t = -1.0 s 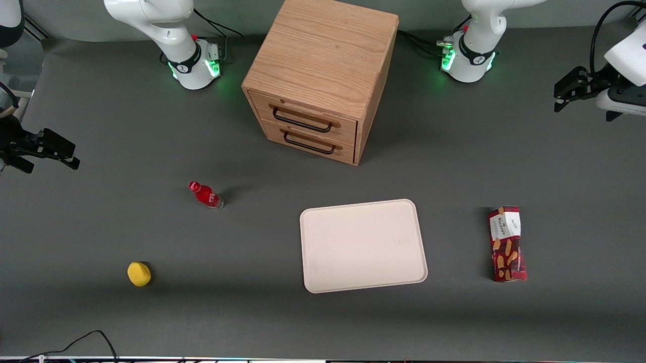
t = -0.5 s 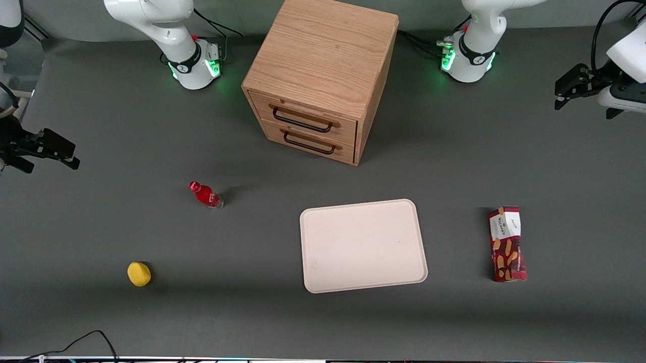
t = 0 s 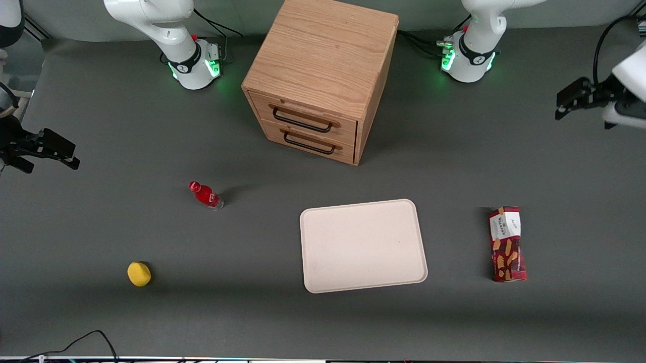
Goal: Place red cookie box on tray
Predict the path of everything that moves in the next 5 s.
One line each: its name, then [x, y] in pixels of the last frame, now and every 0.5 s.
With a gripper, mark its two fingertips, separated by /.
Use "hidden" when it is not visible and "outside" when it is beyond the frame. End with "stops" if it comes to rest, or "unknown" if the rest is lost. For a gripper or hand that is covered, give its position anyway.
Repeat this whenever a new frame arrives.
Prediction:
red cookie box: [507, 244] [507, 244] [507, 244] [507, 244] [509, 245] [523, 242] [482, 217] [426, 222] [399, 230] stops
gripper: [557, 117]/[603, 125] [539, 203]/[578, 213] [512, 244]/[545, 252] [499, 250]/[529, 257] [505, 253]/[517, 254] [521, 255]/[524, 255] [493, 226]/[497, 225] [412, 231]/[416, 230] [397, 239]/[400, 238] [396, 240]/[399, 239] [395, 244]/[420, 241]

